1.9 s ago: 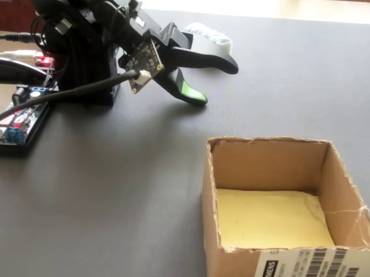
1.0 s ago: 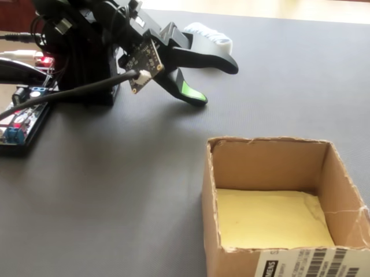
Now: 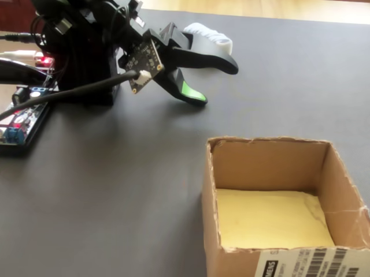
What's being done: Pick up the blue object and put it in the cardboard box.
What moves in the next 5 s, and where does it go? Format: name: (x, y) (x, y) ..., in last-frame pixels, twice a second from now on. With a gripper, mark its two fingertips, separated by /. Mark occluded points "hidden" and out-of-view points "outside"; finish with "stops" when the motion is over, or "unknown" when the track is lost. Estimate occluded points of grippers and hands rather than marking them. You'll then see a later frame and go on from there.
light blue yarn spool: (208, 42) (208, 42) (208, 42) (208, 42) (208, 42) (208, 42) (208, 42) (208, 42) (210, 42) (208, 44) (218, 40)
black robot gripper: (206, 102)/(236, 71) (206, 102)/(236, 71) (206, 102)/(236, 70) (199, 89)/(226, 53) (192, 76)/(215, 37) (184, 67)/(205, 27) (172, 64)/(196, 28) (184, 41)/(208, 10) (191, 48)/(216, 22) (189, 55)/(212, 33) (200, 51)/(222, 28)

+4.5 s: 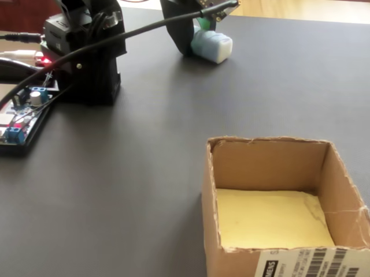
light blue yarn spool: (208, 44) (218, 40) (229, 37) (243, 43) (259, 57) (275, 70) (283, 104) (285, 152) (287, 200) (288, 210) (288, 210)
black robot gripper: (189, 55)/(212, 33) (200, 51)/(222, 28) (211, 47)/(232, 23) (221, 52)/(251, 29) (231, 63)/(275, 42) (242, 74)/(299, 54) (260, 77)/(316, 52) (283, 75)/(329, 40) (306, 74)/(342, 28) (285, 50)/(315, 6) (231, 74)/(260, 39)

